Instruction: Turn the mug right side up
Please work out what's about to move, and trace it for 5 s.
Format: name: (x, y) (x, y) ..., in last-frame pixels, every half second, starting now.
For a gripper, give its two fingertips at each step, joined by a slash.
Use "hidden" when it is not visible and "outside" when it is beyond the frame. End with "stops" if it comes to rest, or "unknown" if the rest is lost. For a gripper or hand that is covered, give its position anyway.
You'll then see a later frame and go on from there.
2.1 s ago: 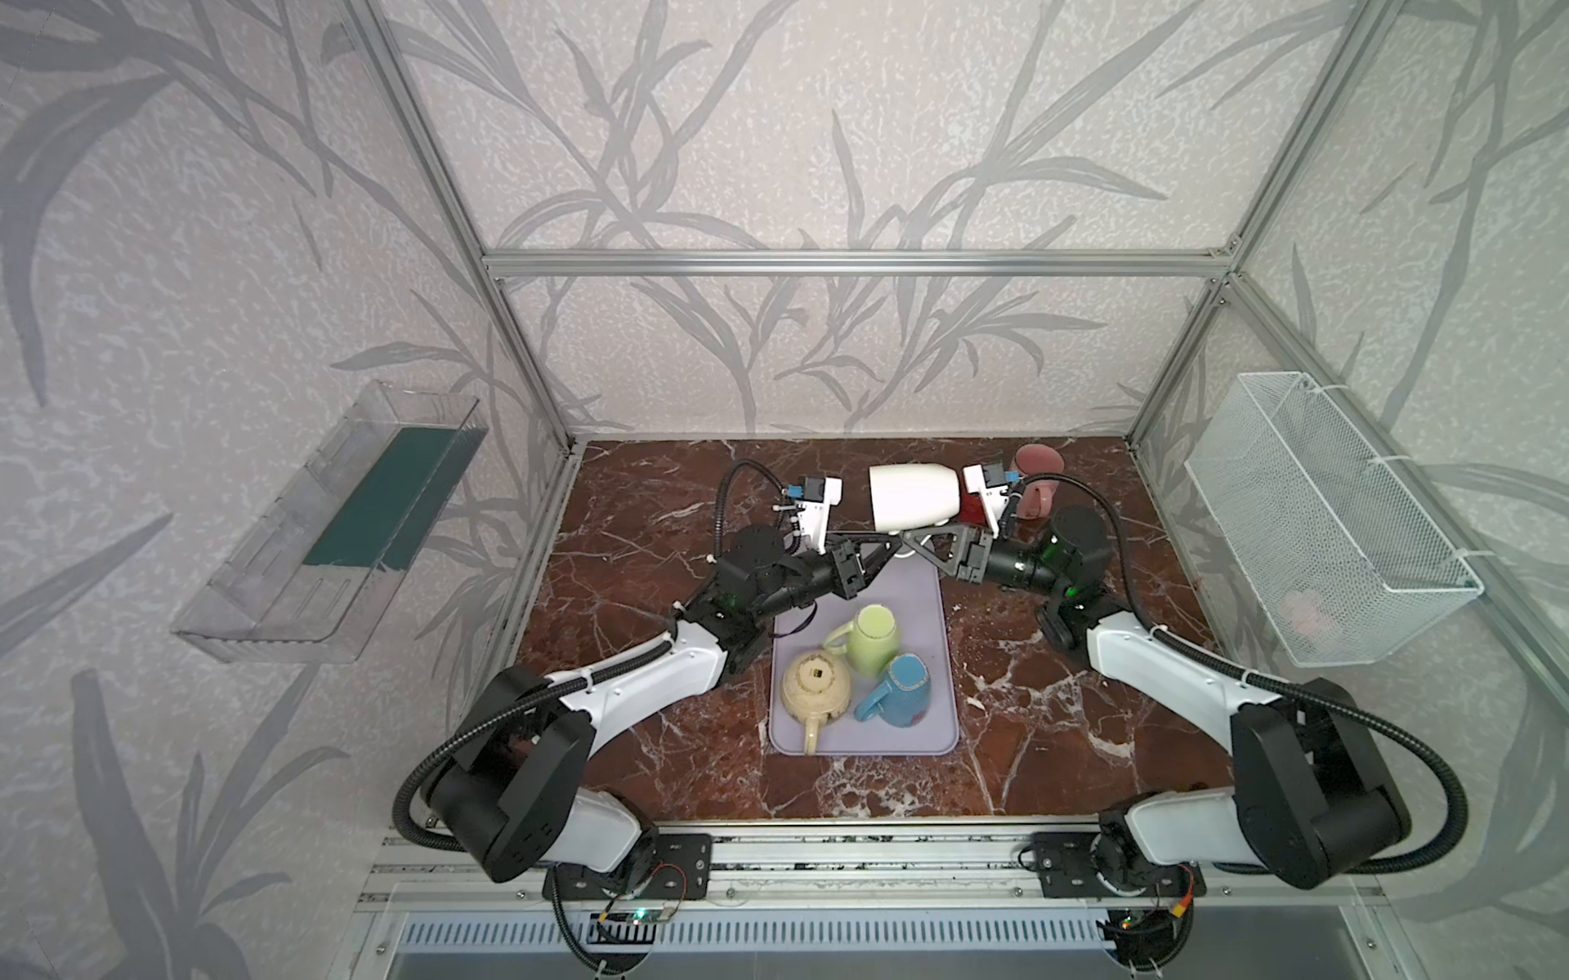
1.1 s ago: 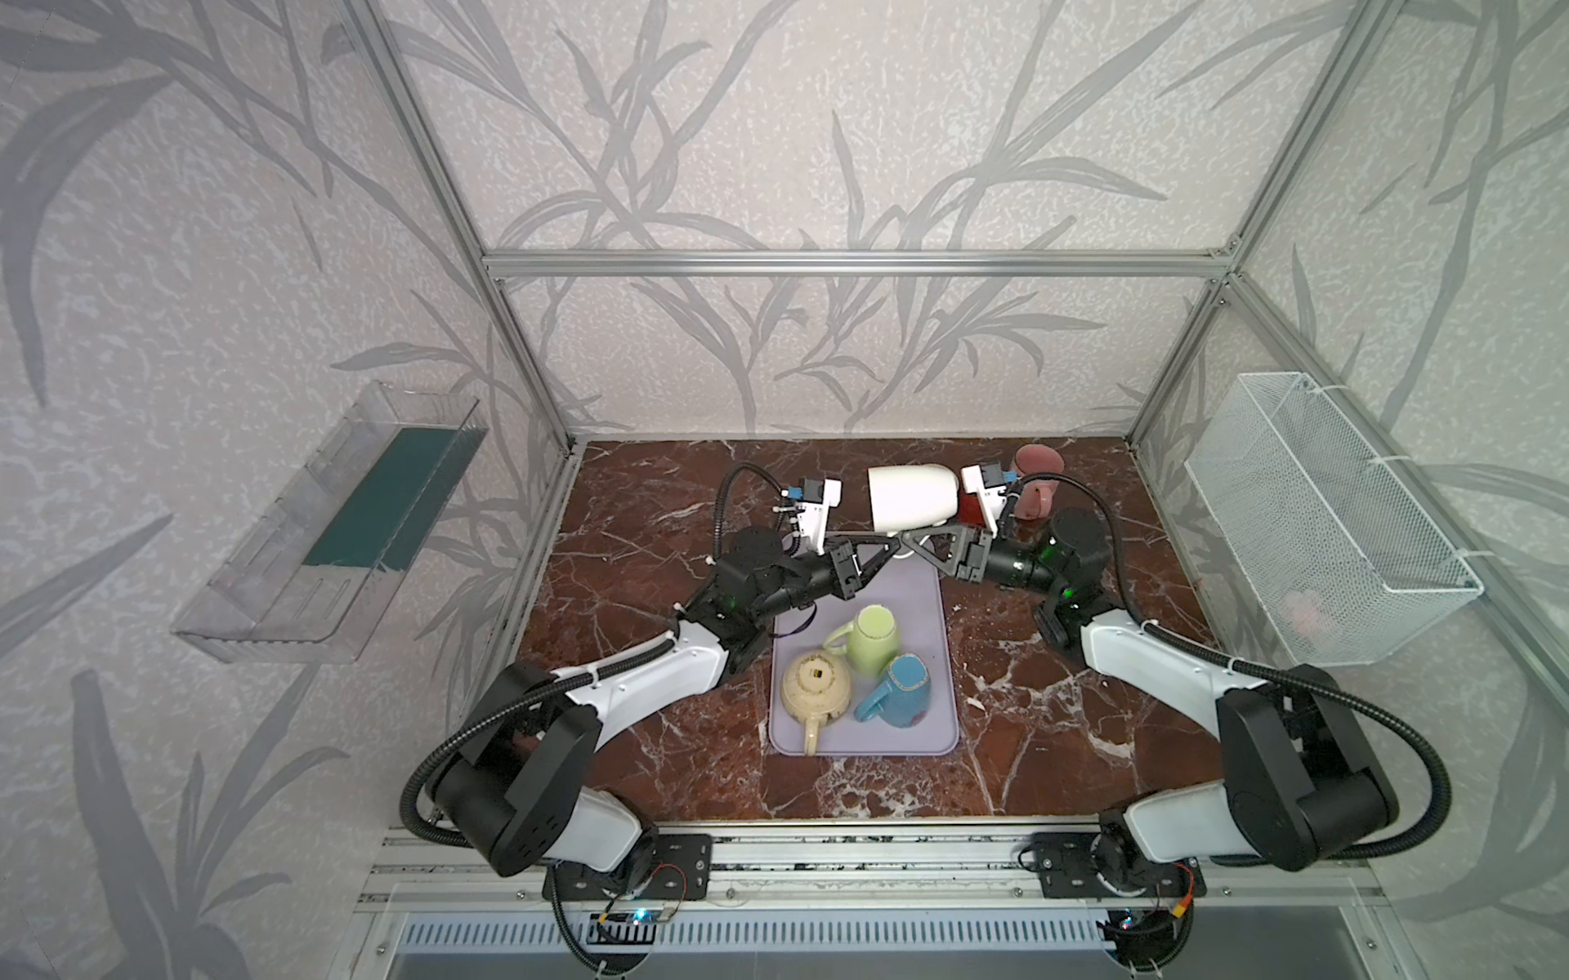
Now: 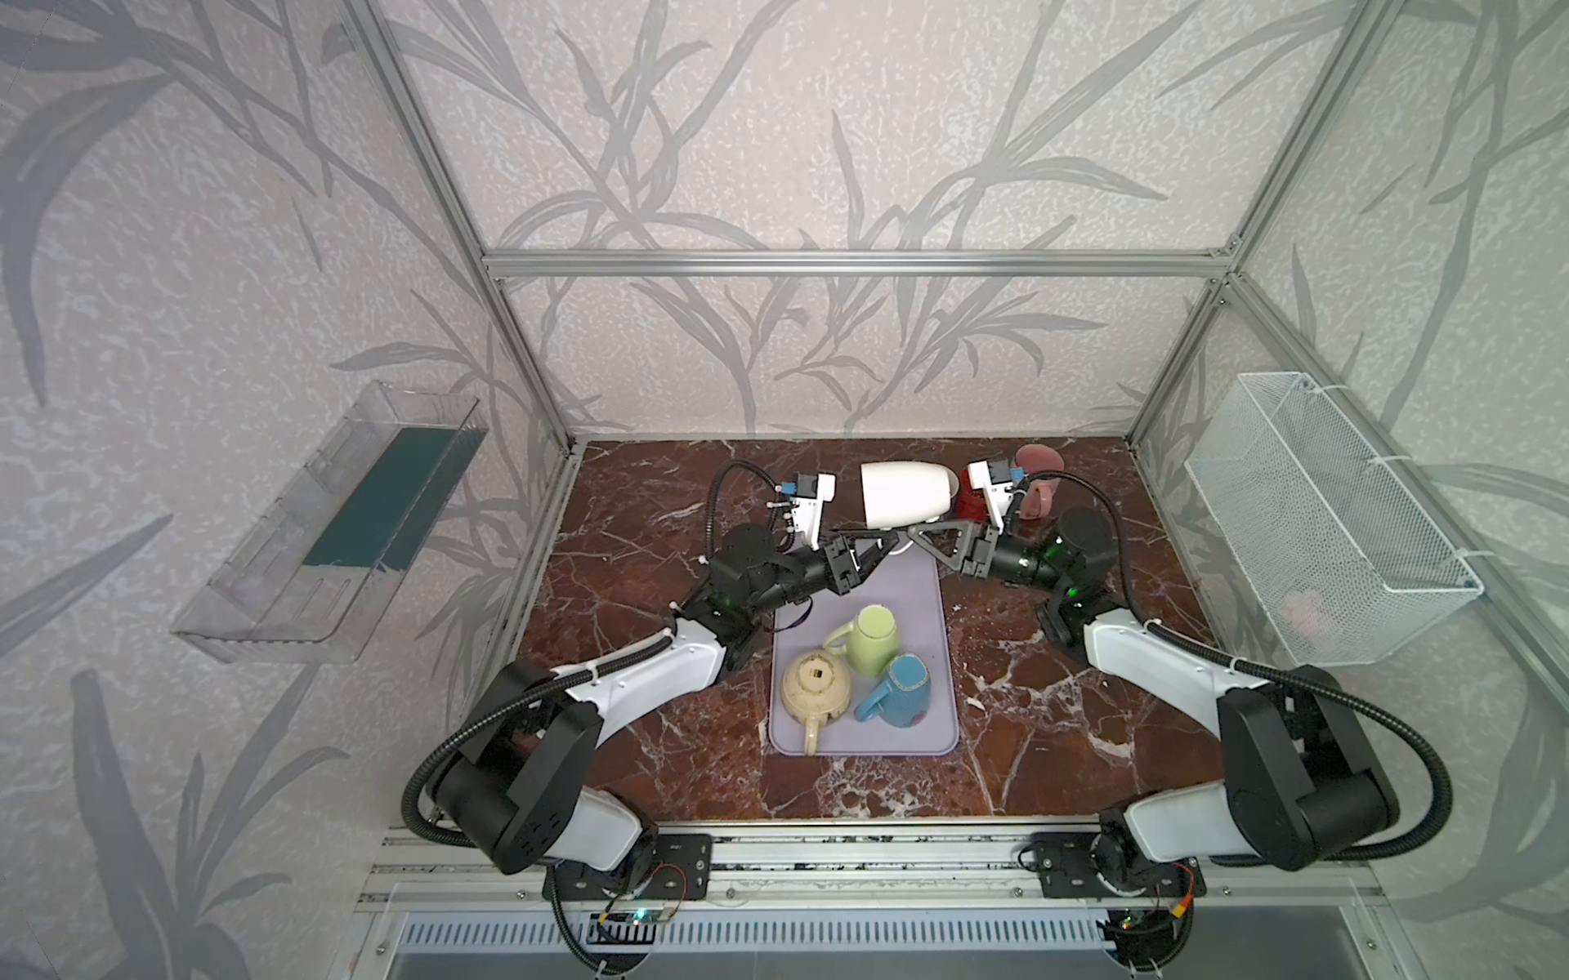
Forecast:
white mug: (905, 500) (905, 496) (904, 498) (887, 505) (851, 507) (839, 491) (854, 481) (870, 487) (885, 495) stops
robot's left gripper: (888, 536)/(897, 538) (895, 533)/(901, 534) (898, 533)/(901, 534) (882, 540)/(886, 540) (848, 540)/(853, 540) (829, 519)/(835, 520) (843, 504)/(848, 506) (861, 506)/(865, 508) (874, 516)/(878, 519) (871, 515)/(881, 520) (866, 506)/(888, 518)
robot's right gripper: (909, 530)/(909, 530) (905, 530)/(905, 529) (904, 531)/(904, 530) (899, 543)/(899, 542) (923, 555)/(936, 557) (940, 585)/(966, 590) stops

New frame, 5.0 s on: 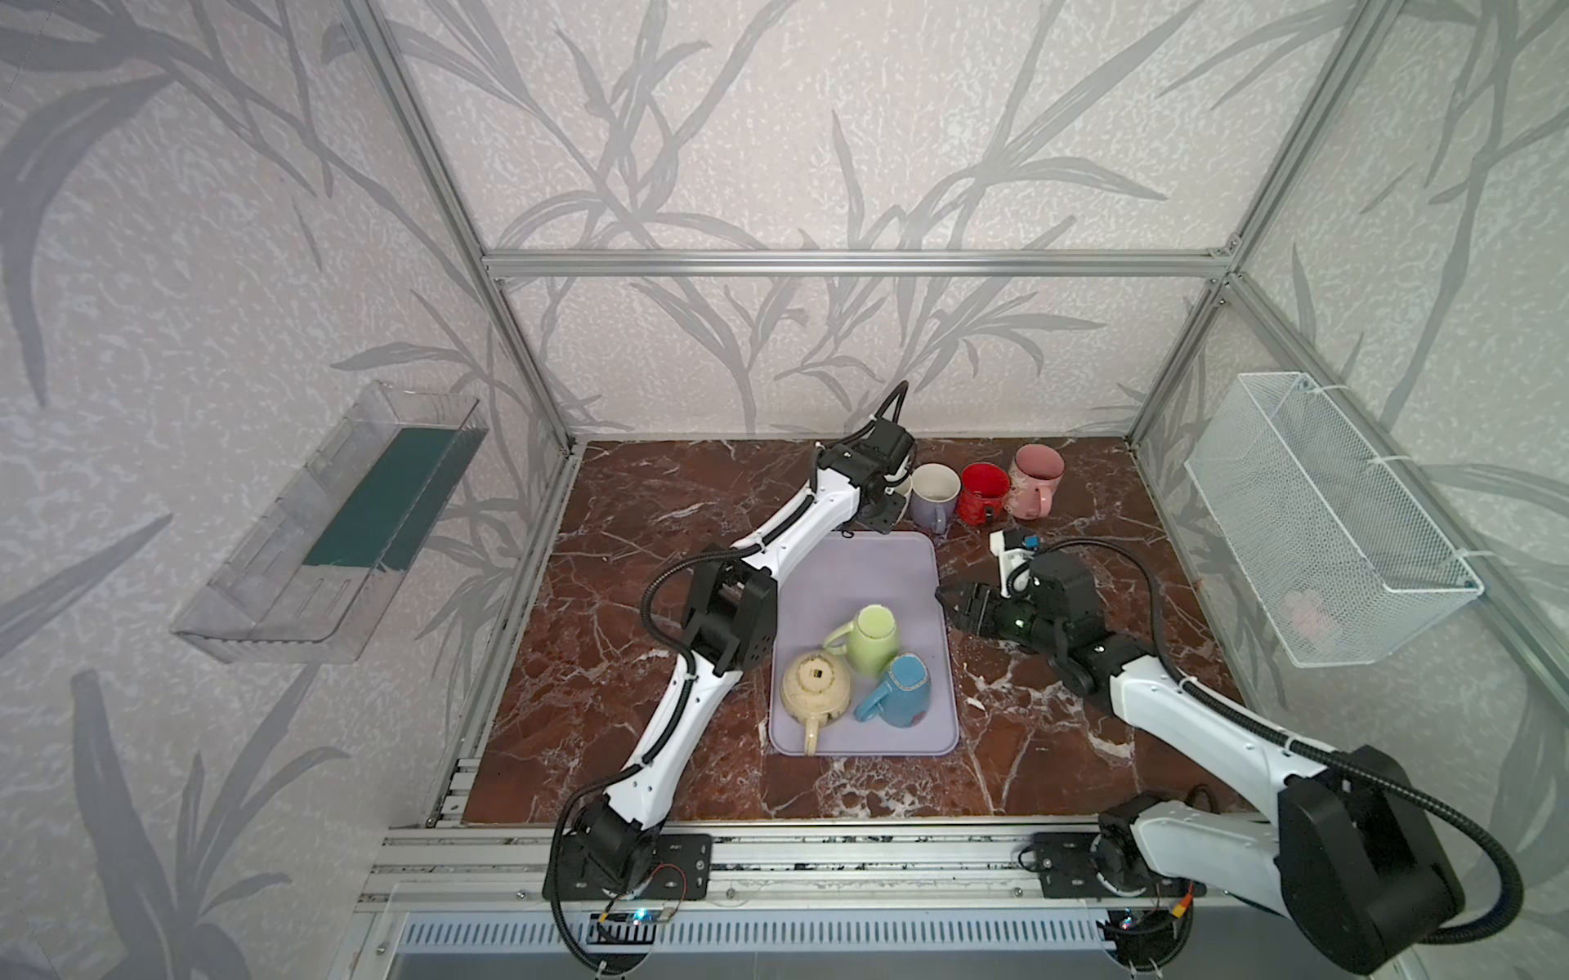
light green mug: (868, 639) (868, 639) (868, 639) (868, 639) (868, 636) (868, 627) (869, 613) (872, 601) stops
robot's left gripper: (866, 506)/(888, 518) (849, 479)/(885, 496) (800, 531)/(851, 546) (784, 582)/(834, 592) (784, 592)/(833, 599) (788, 593)/(835, 600) (798, 601)/(841, 608) (820, 609)/(859, 616) (833, 610)/(872, 619) (830, 589)/(874, 597) (810, 584)/(857, 593)
robot's right gripper: (936, 593)/(964, 597) (907, 599)/(938, 595) (888, 642)/(921, 628) (880, 645)/(915, 631) (876, 648)/(911, 634) (875, 640)/(908, 628) (885, 629)/(918, 620) (886, 611)/(918, 605) (894, 607)/(925, 601) (911, 601)/(944, 594) (899, 625)/(928, 618)

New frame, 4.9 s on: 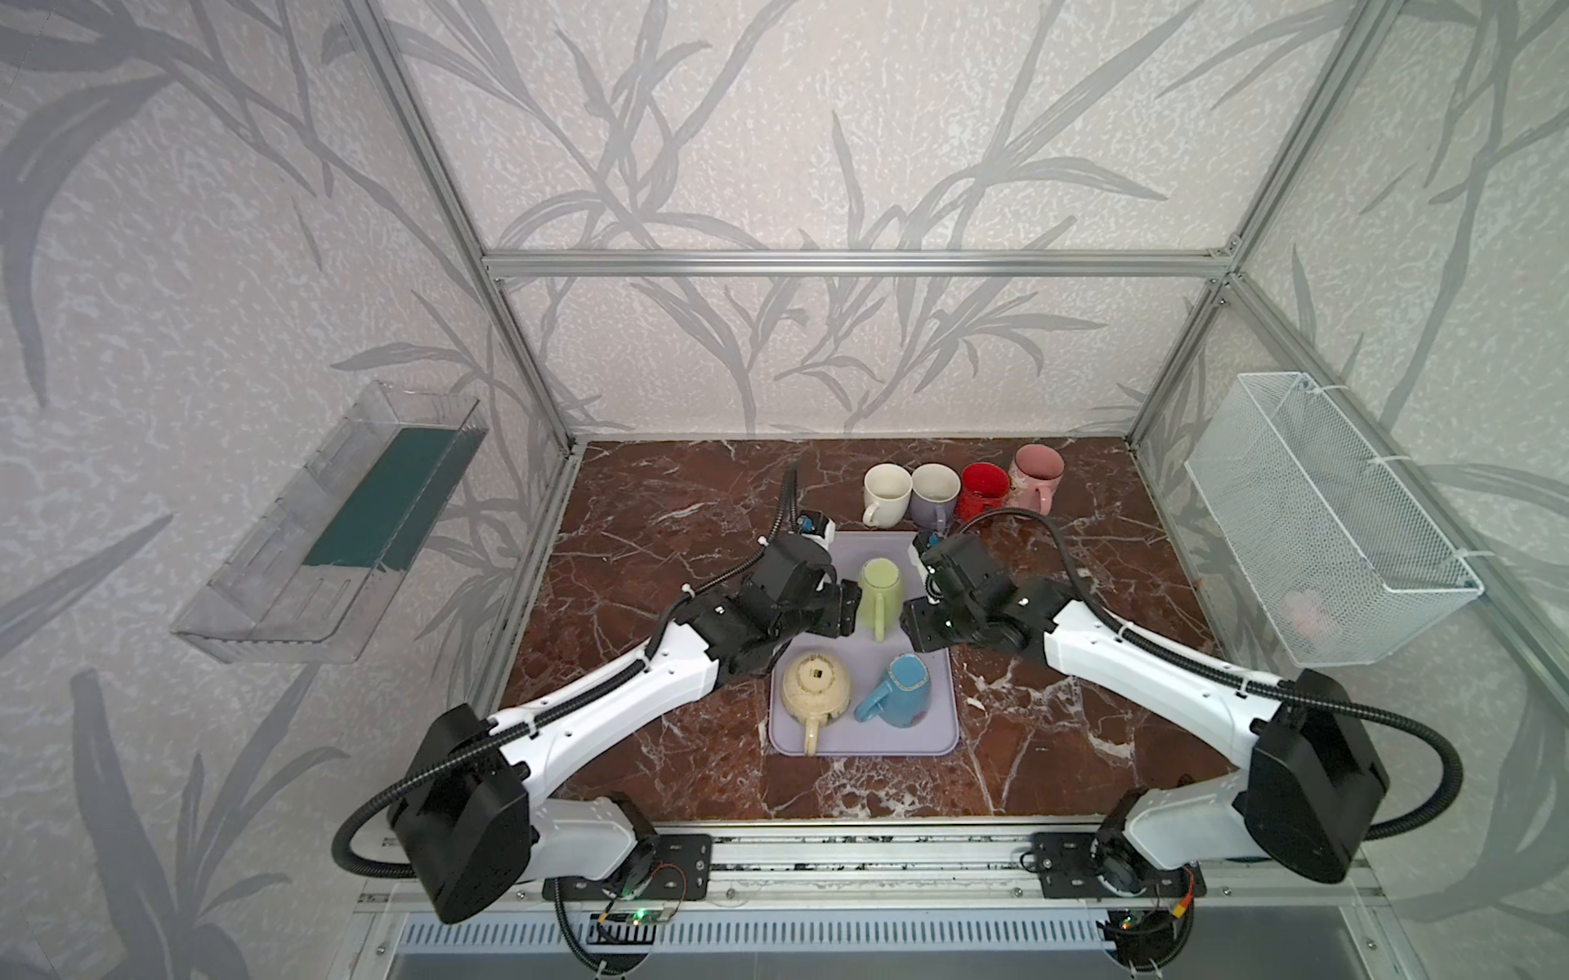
light green mug: (878, 595) (878, 595) (878, 595) (883, 590) (884, 585) (885, 583) (887, 583) (889, 583) (891, 573) (893, 561) (894, 549)
robot's left gripper: (814, 585)/(860, 594) (796, 593)/(843, 602) (793, 595)/(840, 604) (793, 596)/(841, 606) (793, 596)/(840, 606) (793, 597)/(840, 607) (789, 596)/(841, 606) (777, 594)/(839, 604) (786, 593)/(844, 599) (797, 606)/(846, 612) (825, 601)/(862, 609)
robot's right gripper: (903, 622)/(933, 614) (873, 624)/(904, 617) (875, 624)/(898, 618) (888, 622)/(908, 616) (879, 607)/(899, 601) (889, 609)/(900, 605) (892, 604)/(900, 601) (904, 607)/(912, 604) (910, 590)/(917, 588) (912, 593)/(918, 592) (903, 577)/(908, 576)

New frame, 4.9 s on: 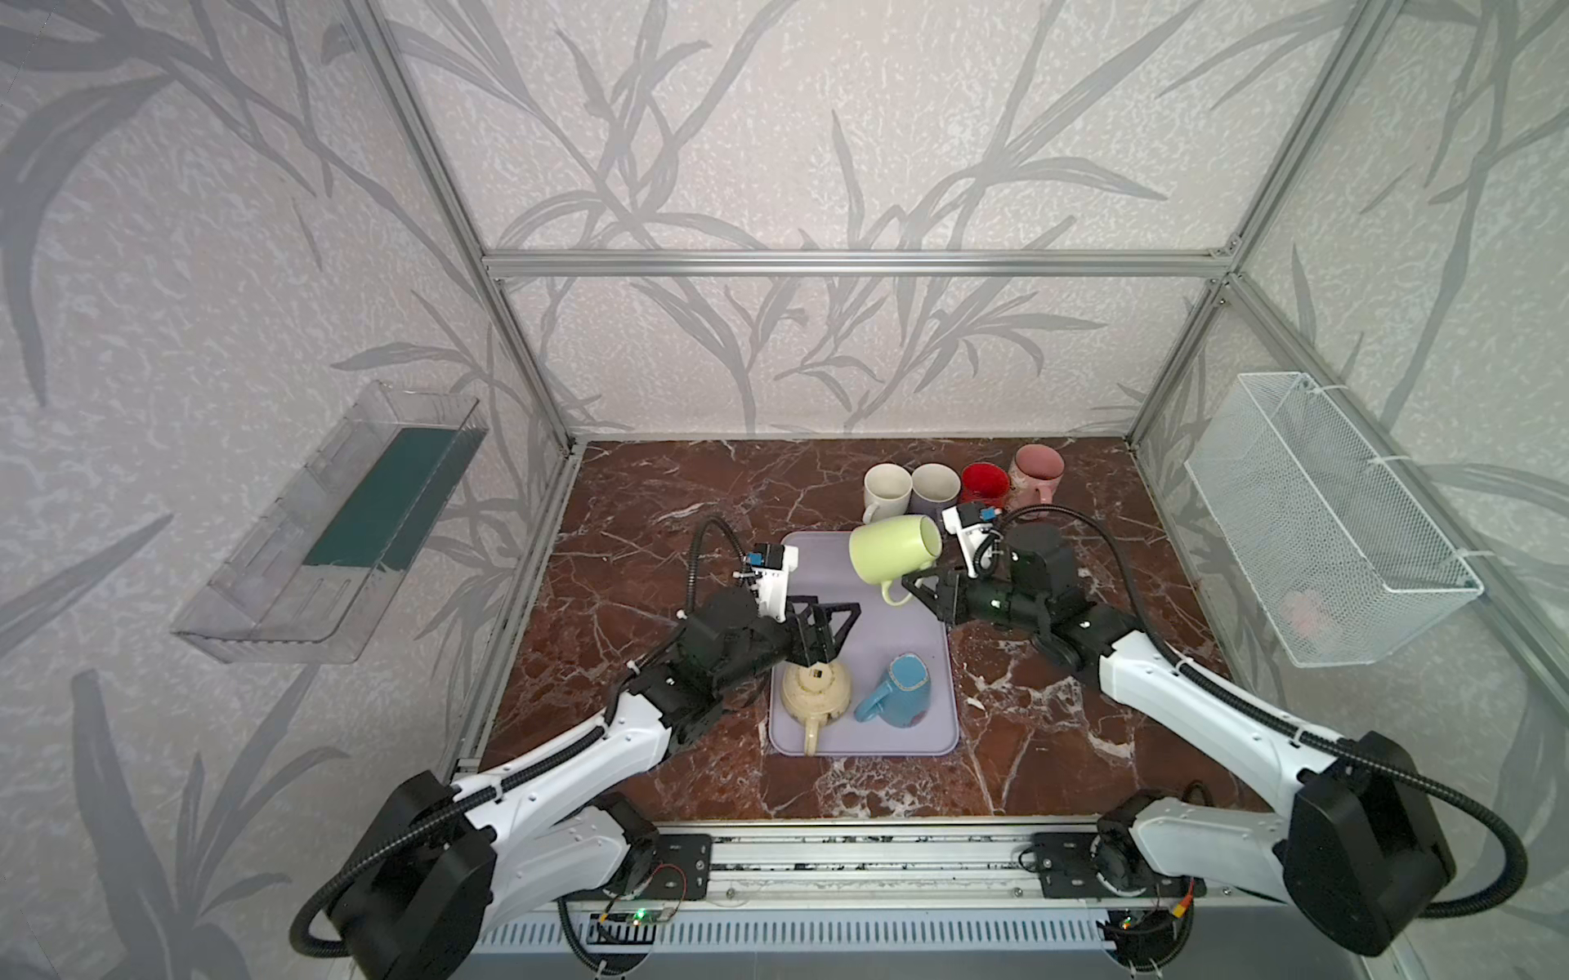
light green mug: (895, 551) (890, 541) (886, 531) (879, 529) (882, 527) (859, 533) (830, 540) (800, 524) (796, 502) (810, 486) (821, 482)
robot's left gripper: (819, 601)/(858, 609) (849, 597)/(871, 604) (867, 584)/(879, 588) (878, 567)/(885, 570) (882, 565)/(884, 566) (878, 567)/(880, 568) (832, 573)/(835, 572) (797, 557)/(802, 556) (790, 535)/(795, 535) (806, 509)/(811, 509) (813, 507)/(817, 508)
robot's right gripper: (904, 579)/(909, 578) (901, 571)/(904, 570) (896, 560)/(898, 560) (890, 560)/(891, 559) (887, 558)/(888, 557) (886, 566)/(889, 561) (903, 582)/(919, 580) (927, 597)/(951, 596) stops

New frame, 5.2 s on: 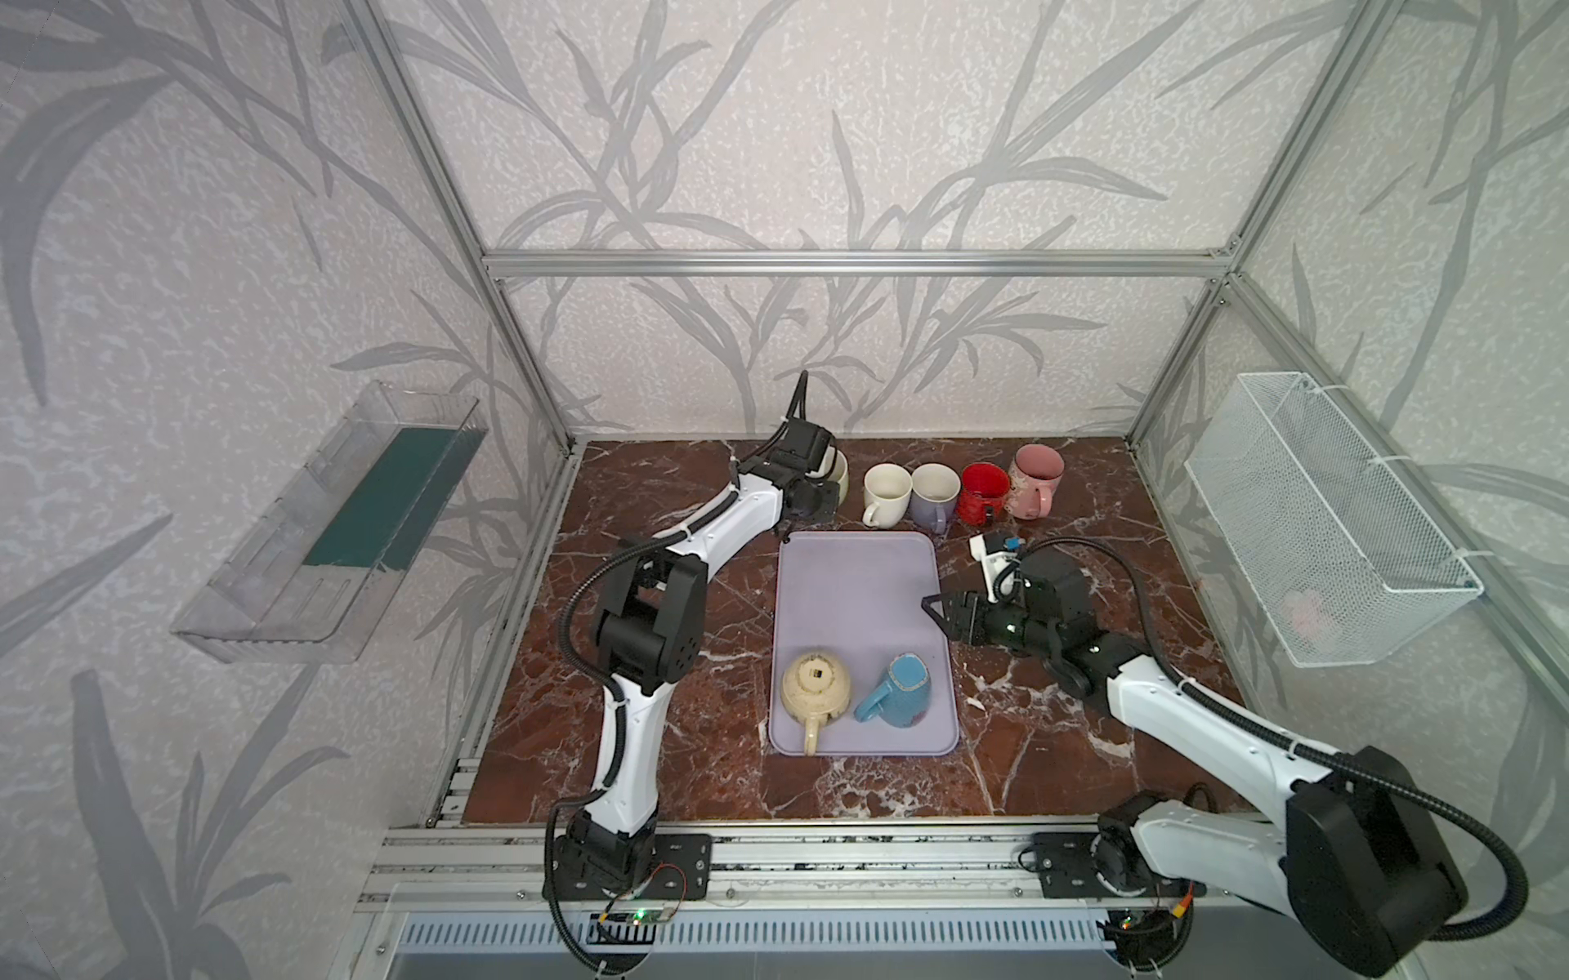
blue mug: (900, 691) (900, 691) (900, 691) (900, 691) (900, 691) (900, 691) (900, 691) (900, 691) (900, 691) (898, 687) (886, 661)
robot's left gripper: (817, 503)/(822, 504) (823, 510)/(827, 511) (832, 513)/(836, 514) (830, 514)/(834, 515) (828, 506)/(840, 509) (823, 500)/(845, 505) (800, 479)/(838, 486) (751, 511)/(816, 519) (731, 556)/(796, 566) (731, 569)/(795, 580) (741, 579)/(799, 591)
robot's right gripper: (922, 604)/(945, 604) (921, 605)/(944, 606) (921, 605)/(943, 606) (920, 605)/(943, 606) (920, 604)/(943, 605) (921, 606)/(944, 607) (921, 616)/(949, 611) (927, 681)/(959, 667) (928, 717)/(962, 701) (916, 706)/(951, 694) (908, 680)/(943, 674)

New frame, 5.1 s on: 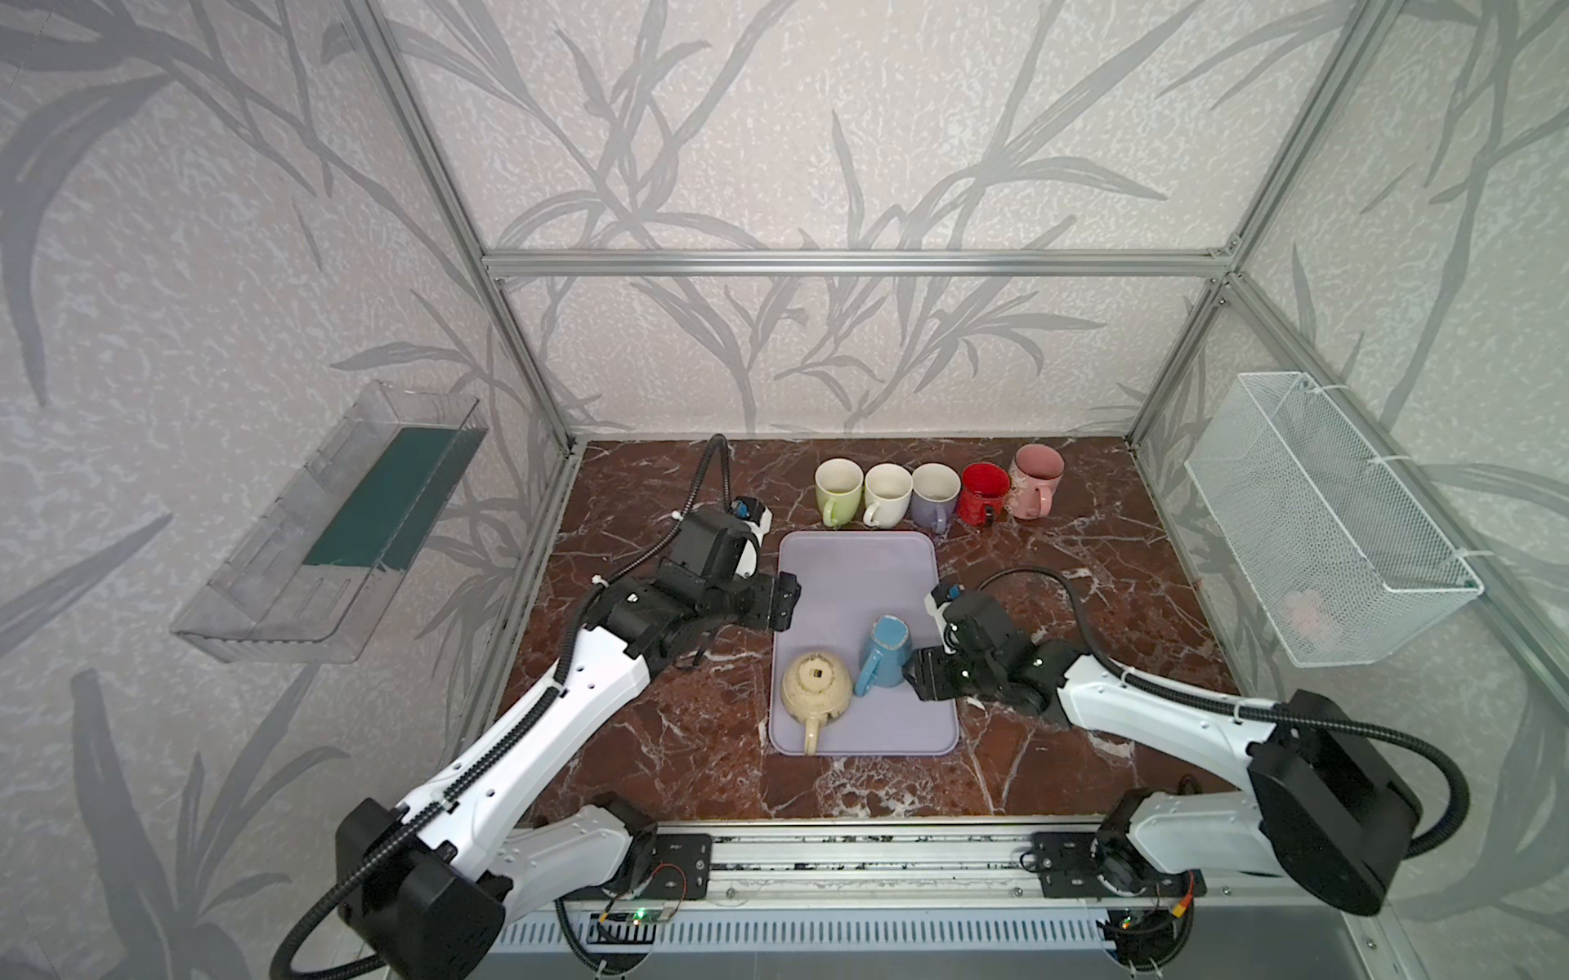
blue mug: (883, 654) (865, 632) (865, 632) (865, 632) (865, 630) (865, 628) (865, 627) (865, 627) (865, 627) (874, 622) (883, 617)
robot's right gripper: (905, 670)/(939, 665) (893, 629)/(926, 626) (892, 635)/(927, 629) (876, 651)/(913, 646) (866, 654)/(902, 649) (887, 654)/(909, 648) (889, 644)/(910, 636) (869, 645)/(894, 637) (868, 642)/(882, 637) (874, 637)/(882, 635) (890, 635)/(899, 631)

